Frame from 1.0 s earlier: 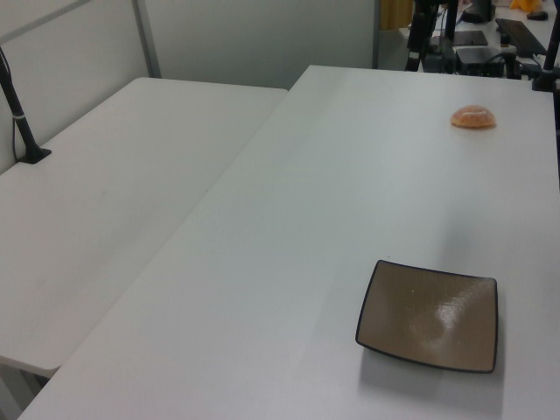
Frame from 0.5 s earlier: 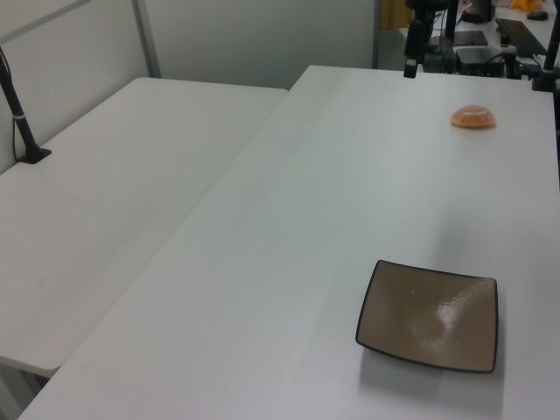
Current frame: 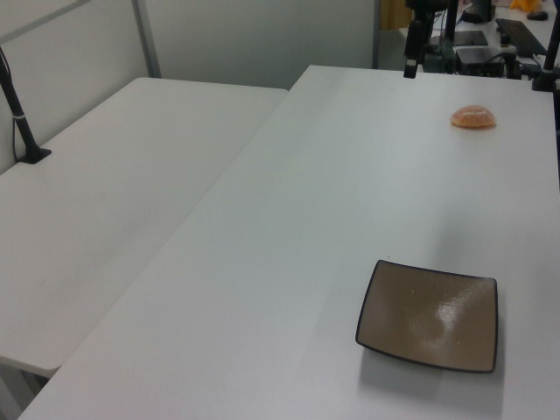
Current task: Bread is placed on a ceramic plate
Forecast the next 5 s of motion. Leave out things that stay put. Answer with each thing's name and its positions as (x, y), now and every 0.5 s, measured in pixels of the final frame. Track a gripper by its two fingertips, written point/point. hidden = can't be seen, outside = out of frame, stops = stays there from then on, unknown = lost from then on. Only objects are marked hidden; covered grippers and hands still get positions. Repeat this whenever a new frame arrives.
orange bread roll: (473, 117) (473, 117) (473, 117) (473, 117) (473, 117) (473, 117) (473, 117) (473, 117) (473, 117) (473, 116) (464, 94)
gripper: (417, 65)/(409, 78) (415, 61)/(416, 75) (424, 55)/(427, 70) (450, 40)/(452, 54) (461, 56)/(459, 71) (470, 79)/(465, 94) (473, 95)/(469, 111) (474, 108)/(471, 125) (475, 112)/(474, 126) (474, 117)/(474, 124) (468, 96)/(468, 101)

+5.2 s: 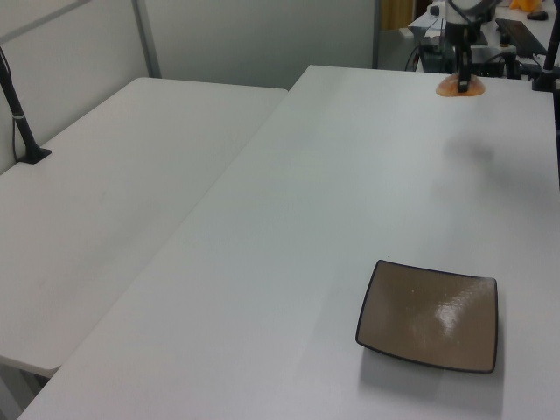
orange bread roll: (460, 86) (447, 76) (430, 97) (427, 158) (422, 239) (418, 299) (428, 325) stops
gripper: (462, 88)/(463, 92) (448, 74)/(450, 79) (431, 97)/(432, 103) (433, 151)/(435, 159) (419, 239)/(419, 250) (420, 301)/(419, 314) (430, 318)/(430, 341) (425, 296)/(423, 334) (423, 191)/(412, 220) (443, 92)/(420, 109) (441, 59)/(423, 73)

